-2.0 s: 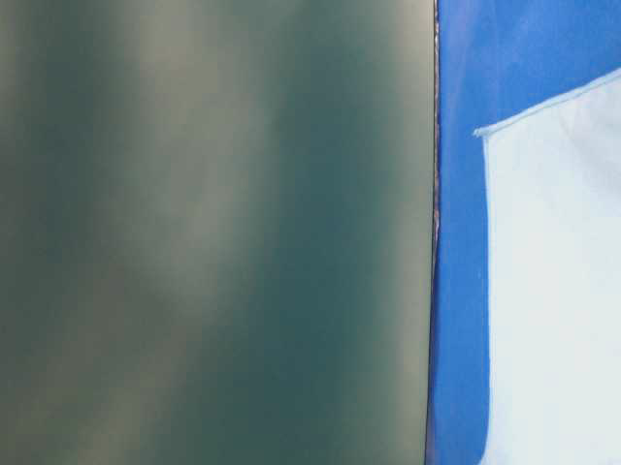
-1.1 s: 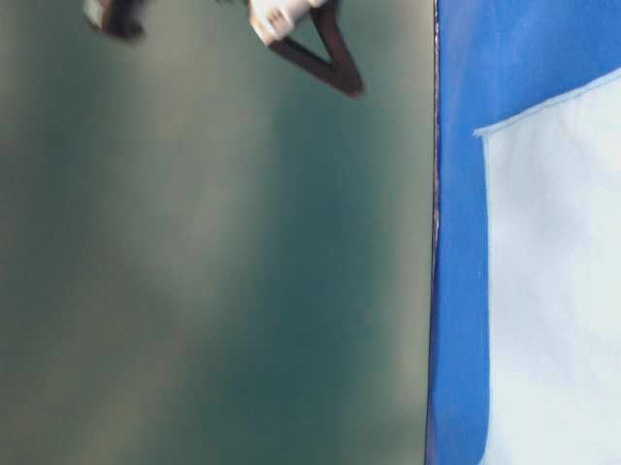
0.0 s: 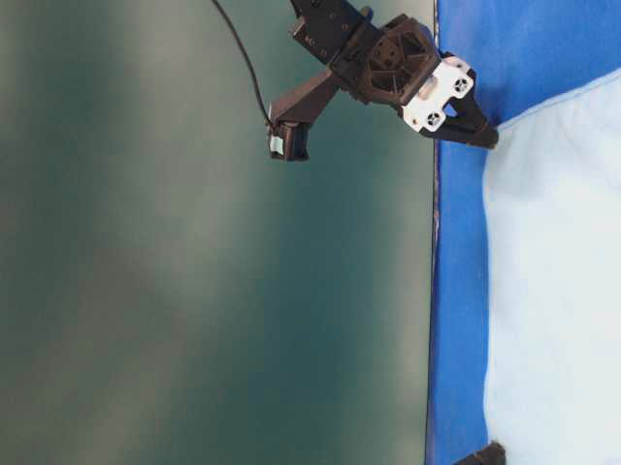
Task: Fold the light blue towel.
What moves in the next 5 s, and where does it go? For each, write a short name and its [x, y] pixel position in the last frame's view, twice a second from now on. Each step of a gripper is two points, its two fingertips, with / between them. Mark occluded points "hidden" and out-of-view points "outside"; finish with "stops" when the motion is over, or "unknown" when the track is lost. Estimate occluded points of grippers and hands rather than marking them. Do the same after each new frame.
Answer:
light blue towel: [557, 281] [557, 281] [557, 281] [556, 282] [571, 274] [586, 268] [590, 266] stops
right gripper: [495, 145]/[493, 141] [491, 146]/[491, 142] [489, 139]/[488, 135] [486, 132]/[485, 127] [548, 103]/[547, 97] [607, 79]/[607, 73] [619, 65]/[613, 73] [583, 73]/[571, 93] [526, 119]/[521, 122] [550, 120]/[547, 119] [574, 122]/[572, 117]

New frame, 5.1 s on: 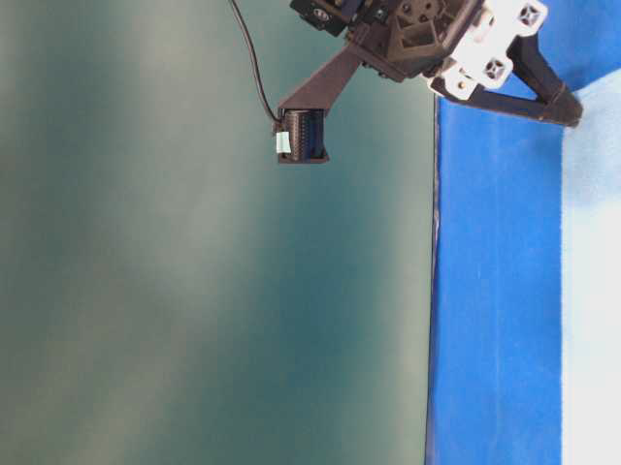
light blue towel: [592, 271] [567, 264] [447, 281] [444, 289] [441, 297] [449, 242] [476, 131] [492, 44] [511, 68] [542, 139] [553, 172]
right gripper: [578, 122]/[577, 116] [512, 121]/[511, 115] [357, 100]/[357, 94] [333, 132]/[333, 126] [311, 164]/[311, 159] [307, 207]/[307, 203] [321, 157]/[321, 152] [349, 99]/[349, 94] [384, 166]/[384, 161] [399, 212]/[399, 207] [412, 218]/[409, 218]
left gripper: outside outside outside outside [347, 412]/[336, 404] [342, 245]/[329, 238] [363, 92]/[350, 88] [408, 8]/[395, 7] [493, 28]/[482, 23] [586, 150]/[572, 142] [612, 210]/[584, 194]

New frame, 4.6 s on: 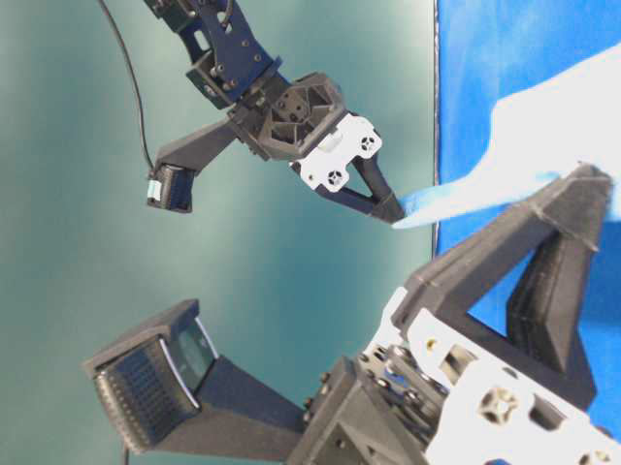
light blue towel: [548, 155] [554, 176] [557, 188] [557, 188] [557, 188] [556, 189] [556, 190] [555, 192] [548, 194] stops
right gripper: [401, 220]/[401, 215] [414, 218]/[411, 218] [395, 203]/[390, 205] [327, 98]/[322, 100] [329, 53]/[322, 56] [381, 76]/[375, 78] [440, 111]/[438, 109] [498, 145]/[498, 140] [473, 139]/[473, 134] [447, 133]/[447, 128] [451, 112]/[452, 107]
left gripper: [604, 177]/[589, 169] [614, 218]/[582, 200] [503, 263]/[469, 242] [333, 344]/[315, 334] [328, 359]/[313, 353] [382, 329]/[369, 323] [442, 292]/[433, 287] [500, 256]/[494, 251] [481, 265]/[475, 260] [462, 274]/[455, 269] [481, 289]/[473, 283]

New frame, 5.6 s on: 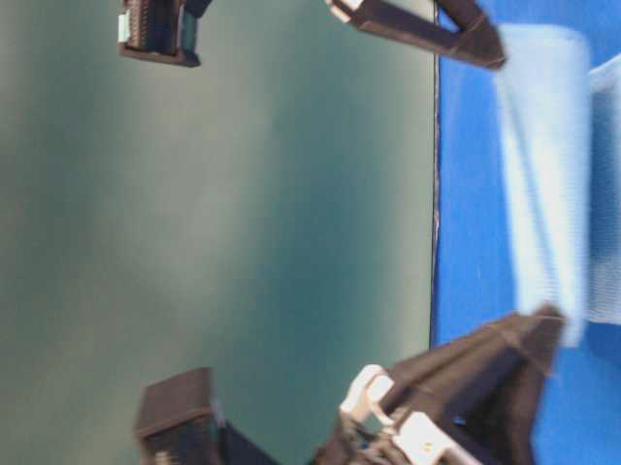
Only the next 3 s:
light blue towel: [561, 179] [585, 191] stops
right gripper: [501, 65]/[502, 58] [619, 52]/[619, 46] [619, 20]/[606, 44] [478, 12]/[448, 31] outside outside outside
left gripper: [561, 316]/[549, 308] [619, 337]/[619, 324] [619, 392]/[618, 300] [505, 394]/[455, 348] outside outside outside

